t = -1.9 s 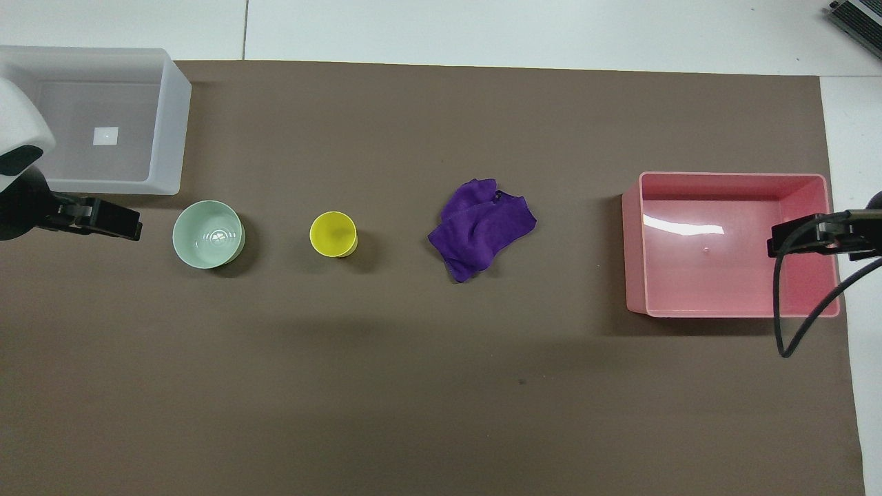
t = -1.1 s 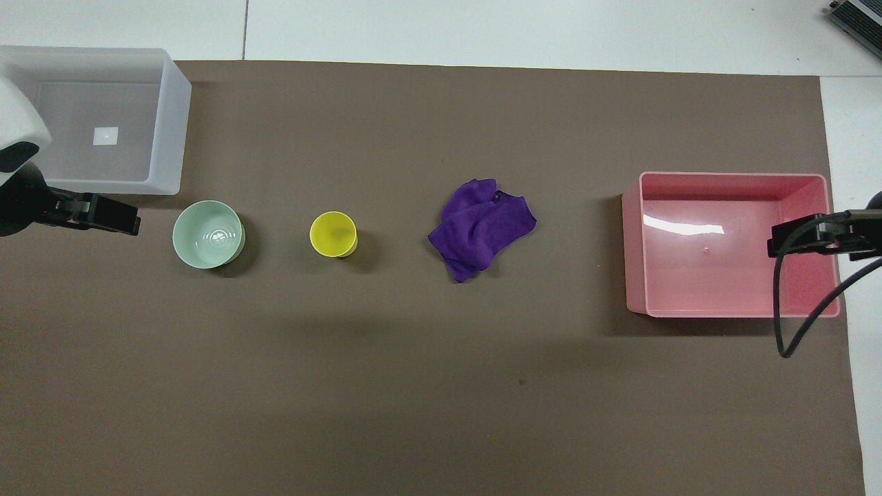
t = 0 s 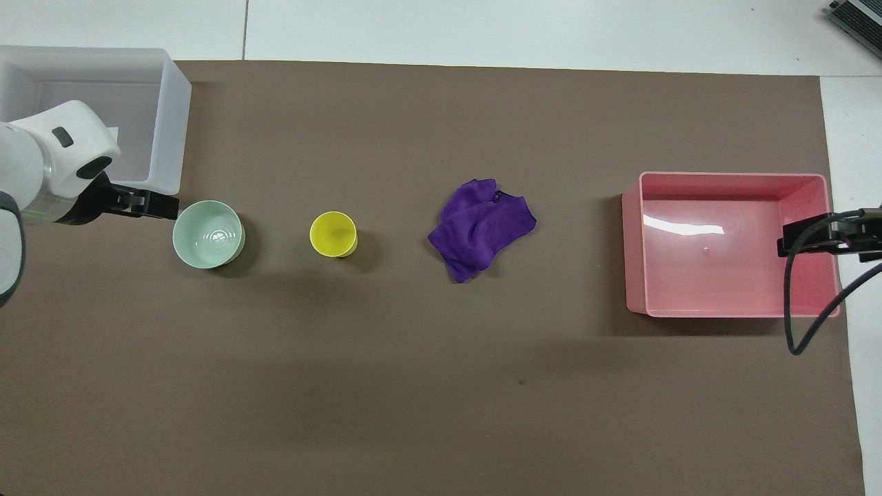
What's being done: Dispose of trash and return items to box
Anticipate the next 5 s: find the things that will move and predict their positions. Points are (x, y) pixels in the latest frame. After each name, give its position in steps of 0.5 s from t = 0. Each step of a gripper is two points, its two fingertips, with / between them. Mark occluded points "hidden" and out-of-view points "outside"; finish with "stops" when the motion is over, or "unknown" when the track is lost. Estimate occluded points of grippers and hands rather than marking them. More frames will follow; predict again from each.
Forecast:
pale green bowl: (208, 234) (208, 234) (208, 234) (208, 234) (215, 235) (202, 211) (166, 173) (115, 121) (88, 92) (84, 93) (88, 106)
purple cloth: (481, 229) (481, 229) (481, 229) (481, 229) (481, 229) (481, 229) (481, 229) (481, 229) (481, 227) (485, 216) (503, 202)
robot's left gripper: (170, 210)/(107, 203) (189, 228)/(133, 224) (203, 232)/(152, 229) (204, 236)/(157, 234) (188, 236)/(183, 236) (175, 217)/(173, 217) (132, 172)/(130, 172) (70, 121)/(68, 122) (46, 90)/(44, 90) (47, 100)/(45, 101) (52, 117)/(50, 117)
robot's right gripper: (862, 252)/(785, 247) (848, 250)/(771, 248) (832, 250)/(756, 249) (734, 220)/(662, 223) (622, 204)/(560, 201) (558, 218)/(504, 214) (508, 228)/(459, 229) (497, 231)/(453, 238) (483, 230)/(468, 233) (482, 217)/(479, 217) (503, 204)/(499, 204)

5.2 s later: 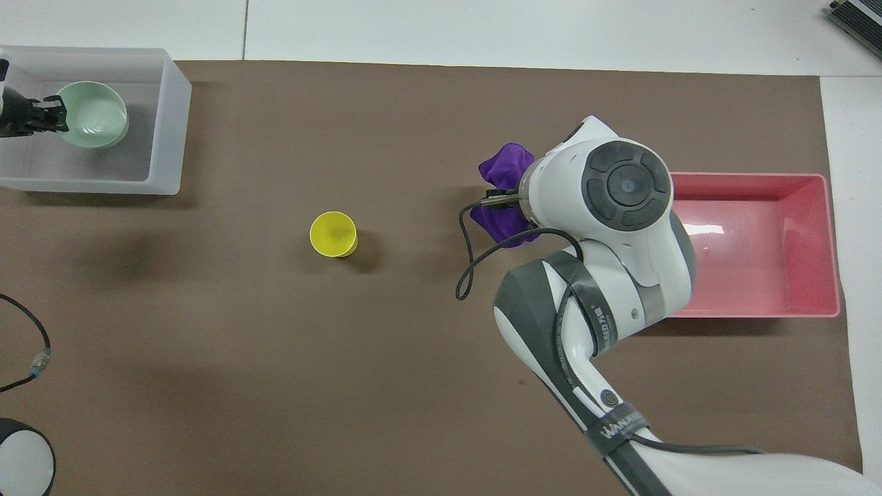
yellow cup: (333, 234) (333, 234) (333, 234) (333, 234) (333, 234) (333, 234) (333, 234) (333, 234) (333, 234) (290, 188) (232, 156)
purple cloth: (517, 196) (582, 188) (667, 200) (721, 221) (721, 237) (713, 246) (708, 254) stops
robot's left gripper: (58, 125)/(56, 125) (62, 124)/(48, 129) (78, 93)/(27, 109) (97, 131)/(38, 137) (182, 156)/(124, 153) (274, 193)/(221, 184) (328, 223)/(277, 216) (330, 236)/(296, 232) (315, 231)/(314, 230) (273, 187)/(272, 187) (195, 146)/(193, 146)
robot's right gripper: (523, 197)/(519, 197) (597, 186)/(593, 186) (679, 198)/(675, 198) (749, 219)/(745, 219) (732, 237)/(728, 237) (726, 246)/(722, 247) (737, 245)/(703, 247) (727, 227)/(673, 230) (748, 219)/(686, 218) (814, 221)/(741, 217) (854, 239)/(774, 235)

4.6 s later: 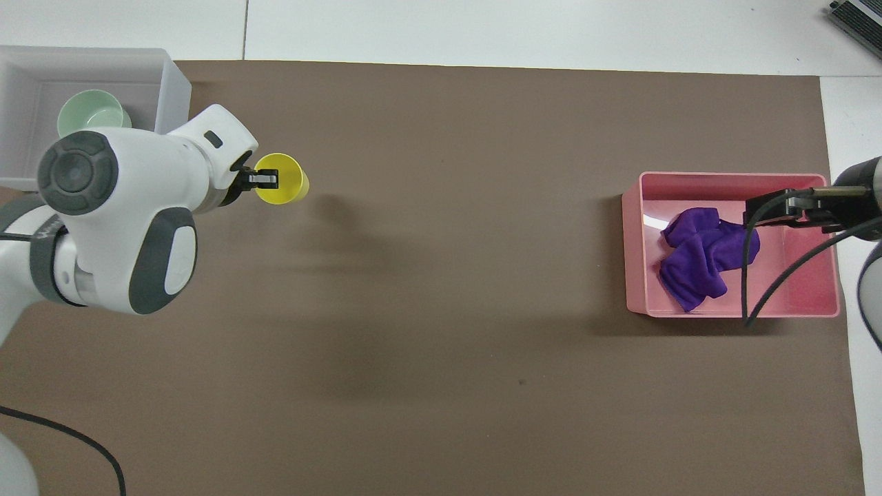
yellow cup: (281, 179) (222, 151) (182, 134) (156, 119) (124, 99) (92, 97) (69, 103) (66, 104) (77, 111) (81, 120) (83, 125)
robot's left gripper: (259, 178)/(257, 178) (185, 143)/(183, 143) (154, 133)/(152, 133) (124, 120)/(122, 121) (83, 96)/(81, 96) (57, 100)/(55, 101) (30, 110)/(28, 110) (32, 105)/(30, 105) (44, 114)/(43, 115) (49, 120)/(47, 120) (53, 128)/(51, 129)
robot's right gripper: (824, 223)/(750, 220) (853, 240)/(773, 236) (838, 240)/(763, 236) (842, 243)/(765, 239) stops

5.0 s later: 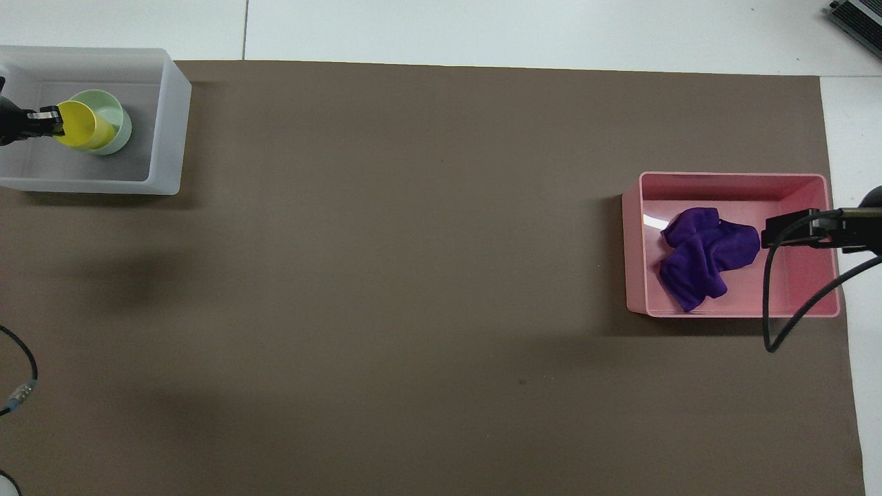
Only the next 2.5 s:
robot's left gripper: (53, 128)/(51, 128) (66, 120)/(34, 128) (92, 102)/(36, 109) (143, 131)/(80, 129) (139, 179)/(68, 172) (130, 223)/(58, 215)

